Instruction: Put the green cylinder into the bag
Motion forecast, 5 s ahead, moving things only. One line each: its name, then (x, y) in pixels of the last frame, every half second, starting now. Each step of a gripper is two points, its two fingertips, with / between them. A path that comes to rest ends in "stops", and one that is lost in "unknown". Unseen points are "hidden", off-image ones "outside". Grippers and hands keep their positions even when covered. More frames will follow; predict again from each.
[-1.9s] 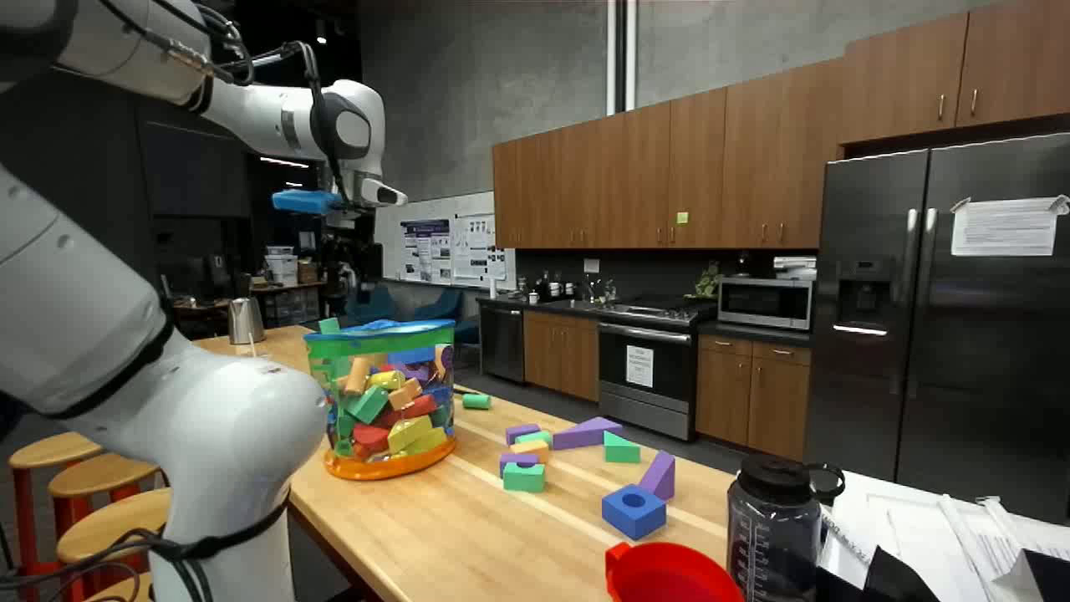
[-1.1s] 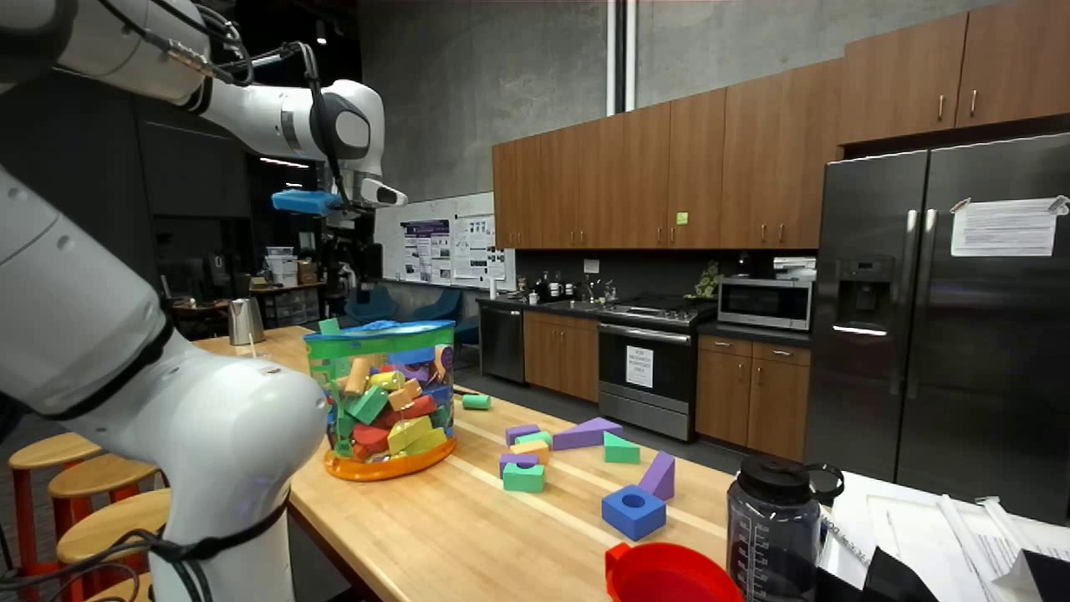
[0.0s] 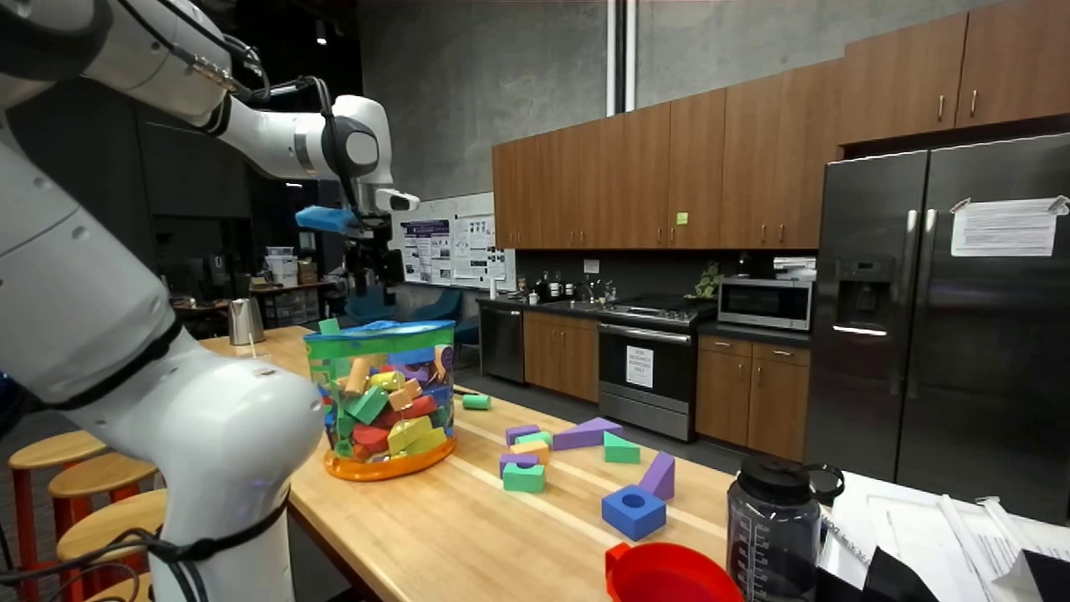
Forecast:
gripper: (390, 306)/(364, 297) (428, 308)/(405, 300) (457, 322)/(437, 315) (472, 337)/(455, 329) (487, 331)/(471, 323) (515, 318)/(499, 312) (534, 333)/(518, 328) (541, 356)/(524, 349) (537, 384)/(518, 375) (536, 386)/(517, 377) (526, 397)/(507, 387)

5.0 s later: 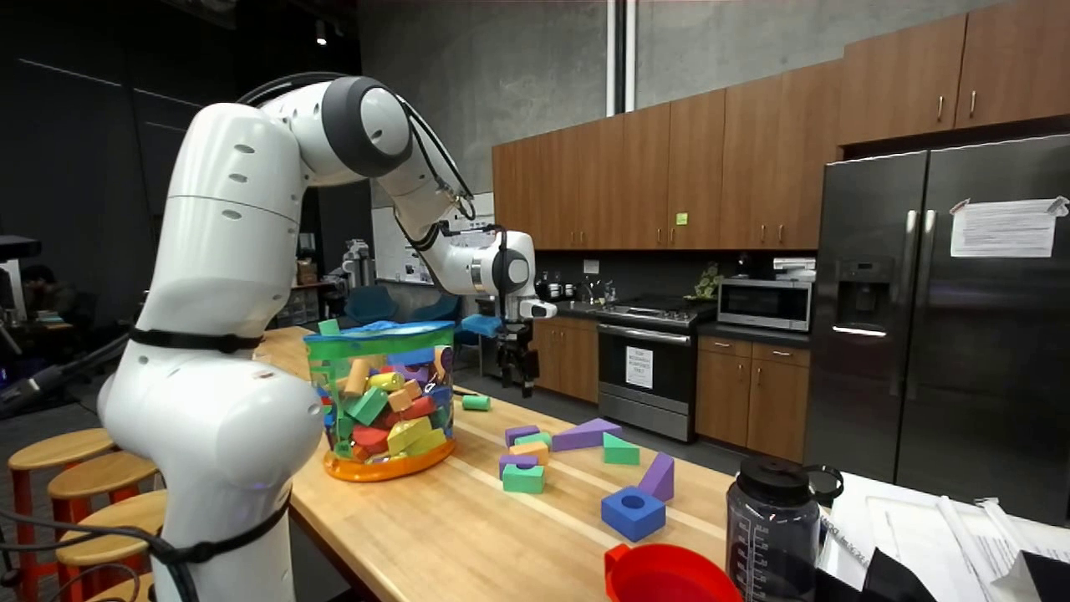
gripper: (526, 397)/(507, 387) (514, 419)/(496, 409) (523, 417)/(505, 404) (530, 421)/(513, 407) (526, 425)/(509, 410) (533, 432)/(515, 416) (539, 429)/(520, 414) (532, 429)/(513, 414) (541, 428)/(521, 416) stops

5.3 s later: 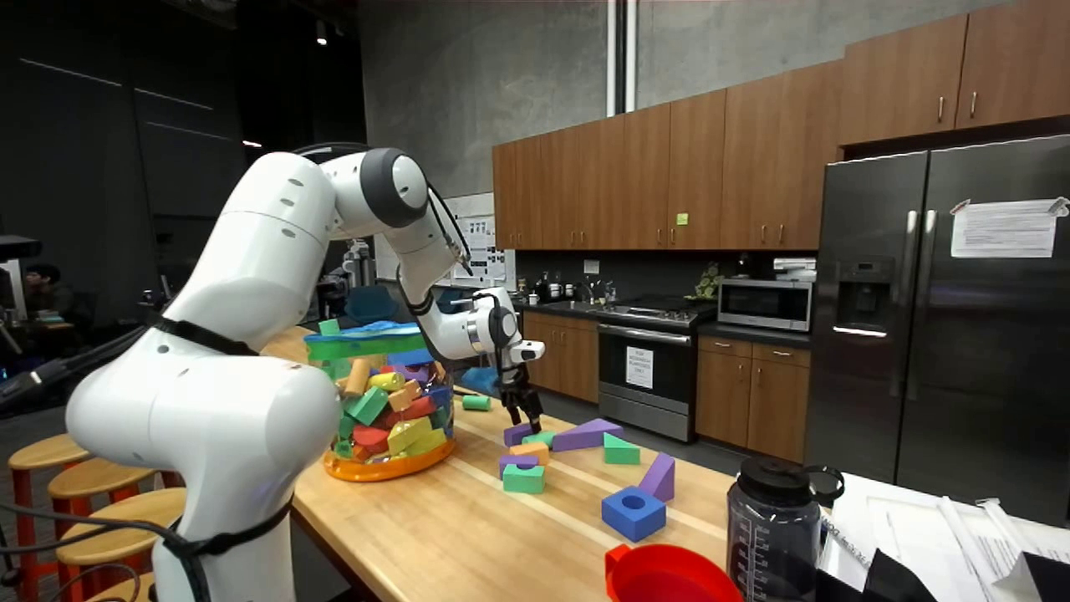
green cylinder: (538, 441) (538, 441) (538, 441) (537, 441) (537, 441) (537, 441) (538, 441) (548, 444) (553, 441) (548, 435) (520, 428)
purple rectangular block: (520, 433) (520, 433) (520, 433) (520, 433) (520, 433) (520, 433) (520, 433) (521, 434) (522, 434) (517, 433) (493, 434)
gripper: (537, 429)/(518, 422) (535, 430)/(517, 422) (532, 432)/(513, 425) (531, 433)/(511, 427) (524, 429)/(505, 421) (523, 427)/(504, 418) (534, 430)/(515, 420) (551, 433)/(531, 422) (578, 451)/(555, 439) (568, 448)/(548, 436) (519, 432)/(510, 427)

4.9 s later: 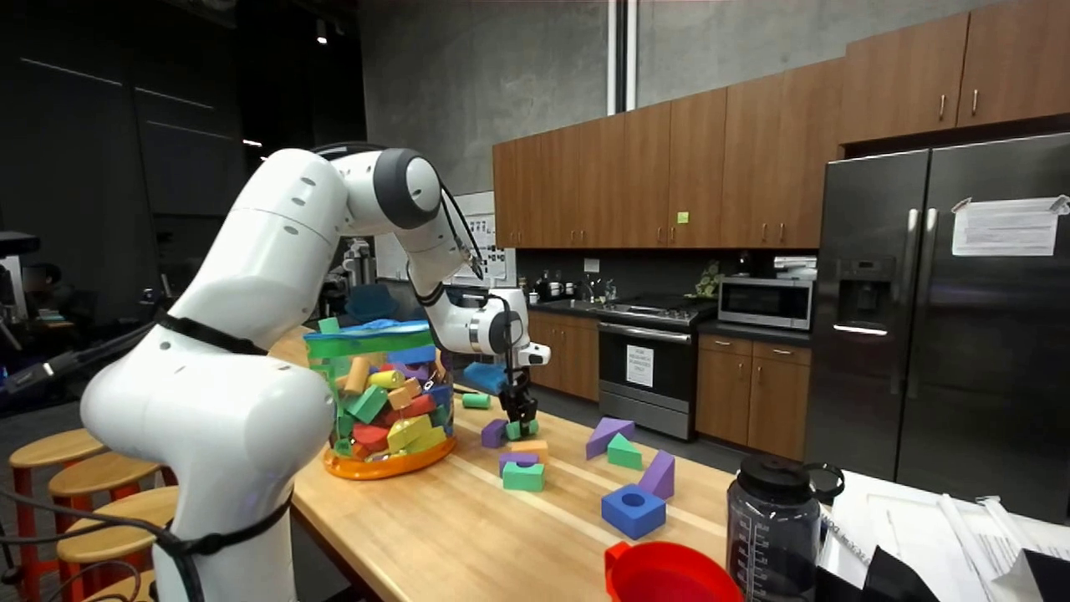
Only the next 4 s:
green cylinder: (522, 430) (517, 424) (500, 386) (482, 346) (462, 310) (434, 318) (418, 365) (410, 370) (410, 370)
gripper: (525, 434)/(516, 429) (519, 428)/(510, 423) (517, 393)/(508, 390) (494, 339)/(485, 336) (468, 316)/(458, 314) (438, 313)/(427, 310) (436, 323)/(415, 318) (448, 313)/(420, 302) (487, 317)/(462, 305)

